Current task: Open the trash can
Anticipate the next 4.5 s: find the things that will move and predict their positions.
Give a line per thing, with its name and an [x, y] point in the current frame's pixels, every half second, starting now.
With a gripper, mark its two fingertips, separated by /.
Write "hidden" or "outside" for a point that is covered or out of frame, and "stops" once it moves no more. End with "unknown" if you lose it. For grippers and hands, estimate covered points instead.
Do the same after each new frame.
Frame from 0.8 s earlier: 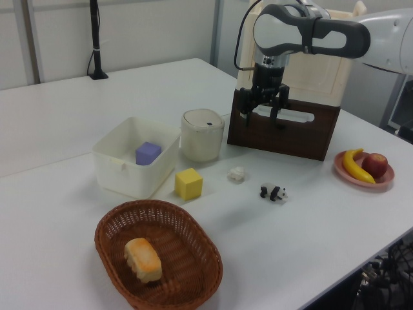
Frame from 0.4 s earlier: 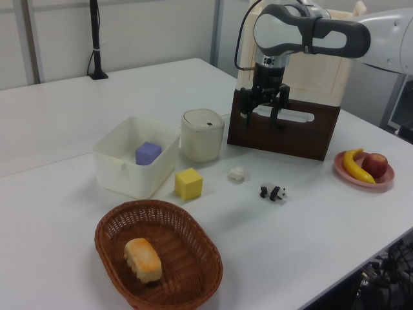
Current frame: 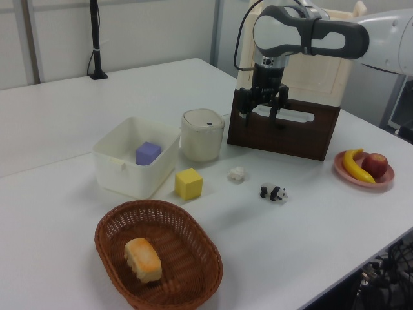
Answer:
white trash can lid: [203, 118] [203, 118] [203, 118] [203, 118] [203, 118] [203, 118] [203, 118] [202, 117] [200, 107] [198, 99]
gripper: [271, 121]/[246, 125] [270, 124]/[244, 129] [258, 129]/[243, 132] [233, 126]/[229, 126] [215, 110]/[211, 111] [207, 113]/[203, 113] [206, 122]/[202, 123] [208, 122]/[204, 122] [229, 119]/[224, 120] [260, 115]/[239, 119]

